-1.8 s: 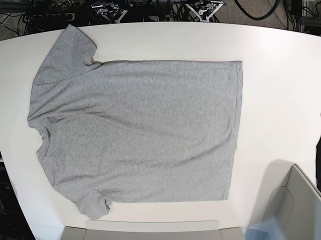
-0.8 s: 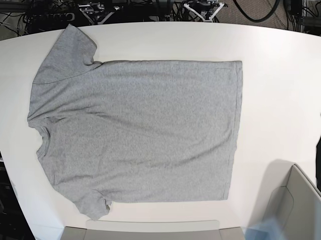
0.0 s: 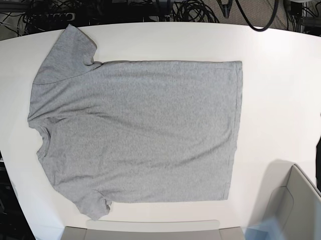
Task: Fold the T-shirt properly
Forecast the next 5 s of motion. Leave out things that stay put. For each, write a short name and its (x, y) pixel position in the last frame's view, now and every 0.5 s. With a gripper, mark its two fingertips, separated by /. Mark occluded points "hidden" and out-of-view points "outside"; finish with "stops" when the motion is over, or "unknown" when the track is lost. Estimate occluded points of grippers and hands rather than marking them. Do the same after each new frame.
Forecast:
robot's left gripper: (225, 13)/(225, 13) (232, 26)/(232, 26) (232, 26)/(232, 26) (232, 25)/(232, 25) (231, 27)/(231, 27) (237, 42)/(237, 42) (244, 57)/(244, 57) (241, 64)/(241, 64) (233, 63)/(233, 63) (214, 67)/(214, 67) (216, 64)/(216, 64)
robot's right gripper: (101, 14)/(100, 14) (86, 41)/(78, 42) (69, 57)/(63, 55) (60, 41)/(56, 37) (67, 46)/(64, 42) (72, 47)/(68, 44) (72, 46)/(68, 42) (72, 45)/(67, 42) (72, 45)/(68, 42) (70, 43)/(70, 43) (60, 47)/(60, 47)

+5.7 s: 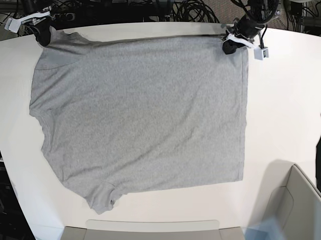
grey T-shirt: (138, 115) (140, 122) (142, 129) (142, 134) (143, 138) (144, 141) (144, 141) (144, 141) (144, 141) (145, 139) (146, 127)
robot's left gripper: (223, 42)/(223, 42) (227, 59)/(227, 59) (228, 90)/(228, 90) (224, 106)/(224, 106) (223, 119)/(223, 119) (225, 124)/(225, 124) (226, 126)/(226, 126) (228, 131)/(228, 131) (231, 126)/(231, 126) (215, 105)/(215, 105) (218, 87)/(218, 87)
robot's right gripper: (44, 44)/(44, 44) (47, 65)/(47, 65) (42, 94)/(41, 94) (49, 120)/(49, 120) (59, 131)/(59, 131) (55, 146)/(54, 146) (61, 145)/(55, 145) (59, 151)/(49, 151) (43, 142)/(36, 142) (52, 112)/(50, 112) (53, 97)/(52, 97)

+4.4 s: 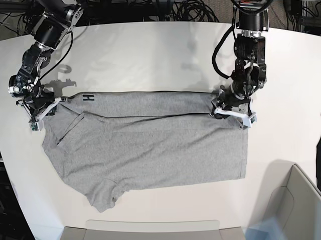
grey T-shirt: (144, 142) (146, 130) (148, 118) (147, 104) (145, 91) (145, 91) (145, 91) (145, 91) (144, 91) (140, 90) (139, 90)
robot's left gripper: (214, 111)/(214, 111) (218, 92)/(218, 92) (226, 64)/(226, 64) (227, 37)/(227, 37) (222, 32)/(222, 32) (237, 43)/(237, 43) (228, 37)/(228, 37) (225, 46)/(225, 46) (224, 78)/(224, 78) (224, 82)/(224, 82) (224, 81)/(224, 81)
robot's right gripper: (54, 113)/(51, 113) (53, 99)/(52, 99) (54, 76)/(53, 76) (49, 57)/(49, 57) (35, 64)/(34, 64) (29, 82)/(29, 82) (48, 116)/(47, 116) (58, 128)/(57, 128) (82, 134)/(81, 134) (60, 120)/(58, 121) (54, 150)/(41, 154)

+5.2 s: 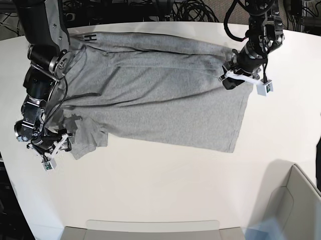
robot's left gripper: (224, 81)/(224, 81) (222, 80)/(222, 80) (224, 115)/(224, 115) (241, 148)/(241, 148) (228, 143)/(228, 143) (224, 144)/(224, 144) (225, 140)/(225, 140) (226, 138)/(226, 138) (226, 134)/(226, 134) (232, 131)/(232, 131) (236, 132)/(236, 132)
robot's right gripper: (67, 148)/(55, 151) (77, 142)/(65, 144) (88, 141)/(77, 143) (89, 140)/(78, 143) (89, 140)/(78, 143) (90, 140)/(79, 143) (85, 141)/(84, 142) (86, 144)/(86, 144) (86, 144)/(86, 144) (90, 165)/(89, 165) (85, 161)/(84, 161)

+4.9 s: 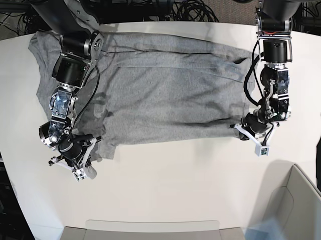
grey T-shirt: (139, 89) (139, 88) (139, 83) (139, 73) (139, 70) stops
robot's left gripper: (237, 133)/(237, 133) (246, 132)/(246, 132) (245, 112)/(245, 112) (257, 90)/(257, 90) (255, 71)/(255, 71) (252, 65)/(252, 65) (252, 64)/(252, 64) (253, 61)/(253, 61) (258, 80)/(258, 80) (245, 67)/(245, 67) (237, 59)/(237, 59)
robot's right gripper: (86, 164)/(85, 164) (64, 155)/(63, 155) (41, 135)/(40, 135) (50, 106)/(49, 106) (51, 87)/(50, 87) (59, 74)/(58, 74) (62, 73)/(55, 74) stops

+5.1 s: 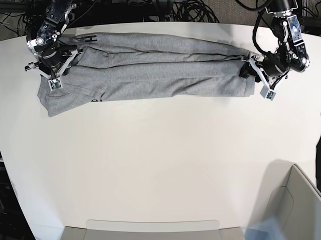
grey T-shirt: (139, 68) (139, 68) (139, 68) (139, 68) (139, 69) (139, 69) (140, 70) (177, 69) (175, 71) (166, 71) (164, 71)
robot's left gripper: (236, 59)/(236, 59) (236, 59)/(236, 59) (236, 59)/(236, 59) (236, 59)/(236, 59) (237, 58)/(237, 58) (236, 57)/(236, 57) (250, 62)/(250, 62) (292, 66)/(292, 66) (270, 73)/(270, 73) (209, 81)/(209, 81) (198, 75)/(198, 75)
robot's right gripper: (62, 74)/(55, 75) (61, 73)/(54, 75) (61, 73)/(54, 75) (61, 74)/(54, 75) (61, 75)/(54, 77) (61, 77)/(54, 79) (60, 78)/(53, 80) (51, 83)/(43, 84) (53, 85)/(46, 85) (57, 87)/(50, 88) (57, 86)/(50, 87)

